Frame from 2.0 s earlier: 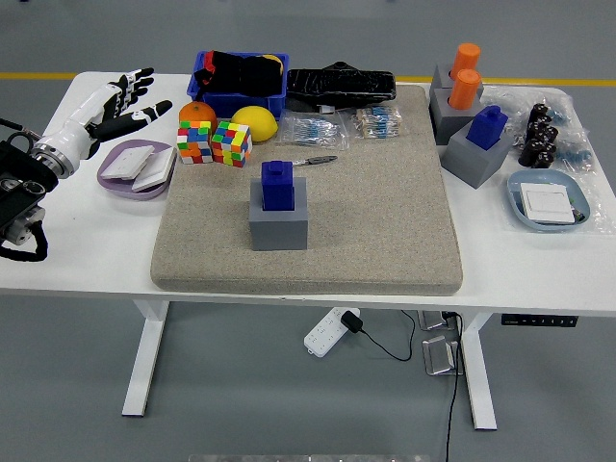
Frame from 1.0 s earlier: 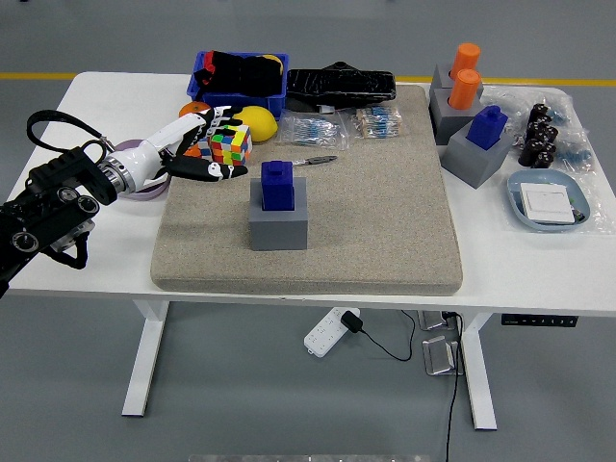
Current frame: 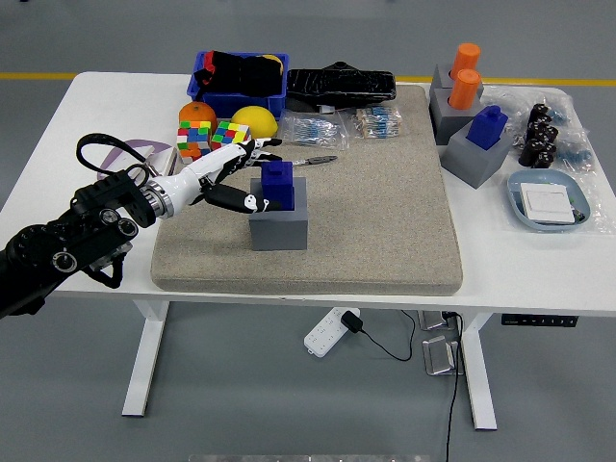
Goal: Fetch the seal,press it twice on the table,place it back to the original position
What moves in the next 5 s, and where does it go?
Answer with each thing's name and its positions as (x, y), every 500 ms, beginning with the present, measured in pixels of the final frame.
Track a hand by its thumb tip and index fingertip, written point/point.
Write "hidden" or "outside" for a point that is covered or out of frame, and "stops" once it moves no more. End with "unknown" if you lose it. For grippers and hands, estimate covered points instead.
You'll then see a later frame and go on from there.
blue block seal: (278, 190) (278, 190) (278, 190) (277, 188) (279, 182) (268, 166) (228, 144) (199, 155) (201, 184) (198, 205) (196, 211)
black and white robot hand: (281, 206)/(281, 142) (282, 210)/(283, 144) (284, 205)/(286, 141) (286, 199)/(288, 141) (288, 194)/(290, 141) (275, 177)/(278, 127) (229, 157)/(232, 104) (202, 167)/(203, 115) (205, 195)/(206, 148) (203, 215)/(202, 170) (202, 223)/(199, 180)

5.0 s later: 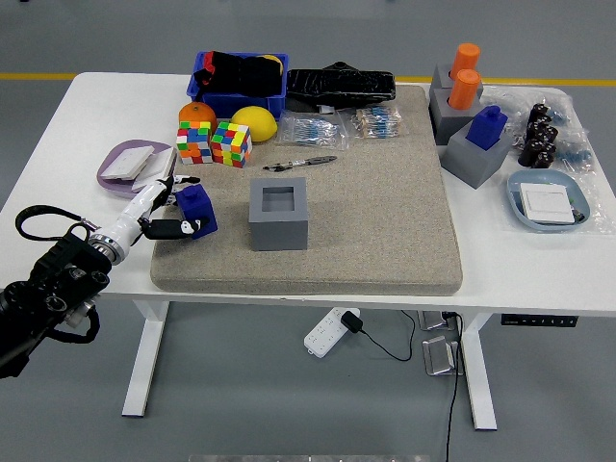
blue block seal: (196, 211) (203, 186) (231, 153) (273, 165) (281, 179) (282, 182) (281, 184) (276, 184) (274, 185) (275, 186) (280, 191)
black and white robot hand: (202, 223)/(199, 180) (208, 198)/(207, 153) (236, 167)/(236, 117) (282, 179)/(283, 129) (290, 193)/(295, 144) (291, 197)/(297, 148) (290, 199)/(296, 150) (285, 199)/(291, 150) (282, 200)/(289, 151) (282, 201)/(291, 153) (287, 208)/(297, 159)

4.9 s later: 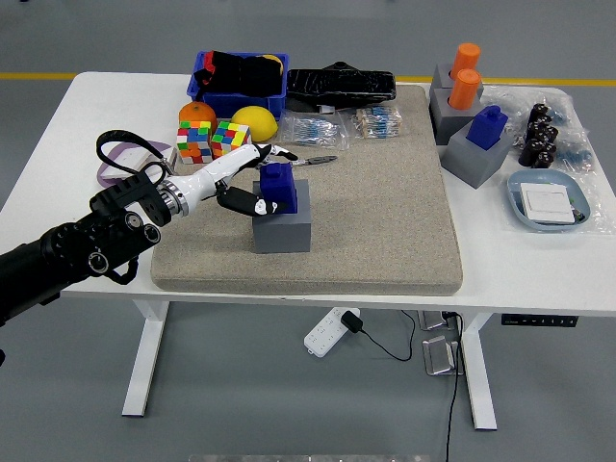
black and white robot hand: (287, 207)/(296, 158) (290, 210)/(300, 163) (288, 213)/(297, 156) (300, 190)/(296, 141) (236, 129)/(230, 108) (179, 132)/(168, 113) (157, 147)/(140, 127) (155, 155)/(136, 134) (162, 153)/(145, 132) (168, 145)/(152, 125) (175, 141)/(160, 118)

